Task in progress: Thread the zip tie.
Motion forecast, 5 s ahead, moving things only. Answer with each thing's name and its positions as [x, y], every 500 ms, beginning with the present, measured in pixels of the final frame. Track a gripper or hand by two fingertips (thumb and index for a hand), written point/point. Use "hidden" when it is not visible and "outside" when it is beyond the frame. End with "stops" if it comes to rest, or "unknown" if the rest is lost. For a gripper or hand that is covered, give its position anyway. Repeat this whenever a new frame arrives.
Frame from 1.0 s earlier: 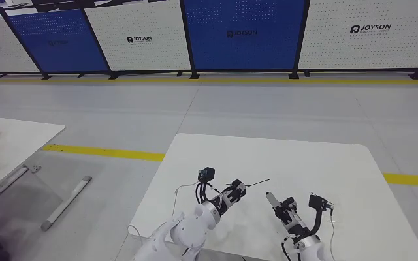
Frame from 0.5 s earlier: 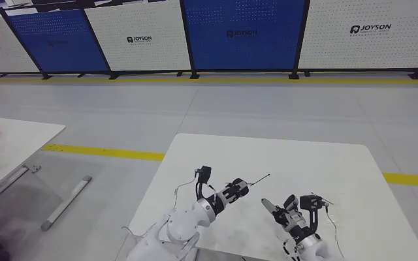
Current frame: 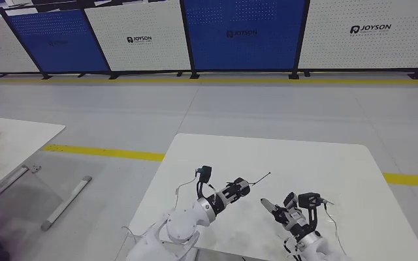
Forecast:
black zip tie: [250, 183] [252, 183] [257, 184] [258, 185] [260, 186] stops
robot's left gripper: [249, 181]/[249, 180] [251, 182]/[251, 182] [256, 182]/[256, 182] [256, 183]/[256, 183] [258, 185]/[258, 185] stops
robot's right gripper: [261, 200]/[287, 196] [259, 202]/[284, 194] [254, 201]/[283, 191] [254, 194]/[269, 188] [254, 193]/[264, 188] [256, 193]/[264, 188] [260, 190]/[263, 189] [261, 190]/[261, 190] [260, 191]/[260, 191] [257, 193]/[261, 190] [257, 192]/[265, 188]

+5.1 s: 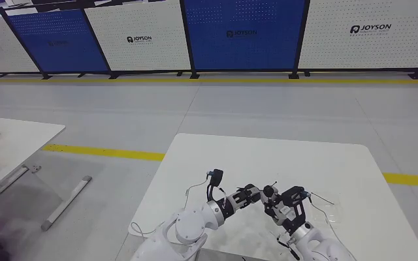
black zip tie: [259, 189] [258, 189] [258, 188] [258, 188] [255, 188] [252, 188] [247, 187] [239, 184] [232, 183] [222, 177] [210, 170]
robot's left gripper: [260, 188]/[260, 187] [260, 188]/[260, 187] [261, 188]/[262, 188] [262, 186]/[262, 186] [260, 186]/[261, 186] [259, 186]/[259, 186] [258, 186]/[258, 185] [247, 178]/[247, 178] [238, 180]/[239, 180] [224, 170]/[224, 170] [215, 165]/[215, 165]
robot's right gripper: [257, 191]/[264, 188] [261, 190]/[261, 189] [259, 190]/[259, 190] [258, 191]/[259, 190] [258, 191]/[258, 191] [256, 191]/[257, 191] [255, 190]/[256, 190] [281, 194]/[305, 187] [316, 202]/[340, 199] [341, 197]/[357, 203] [361, 195]/[368, 209]

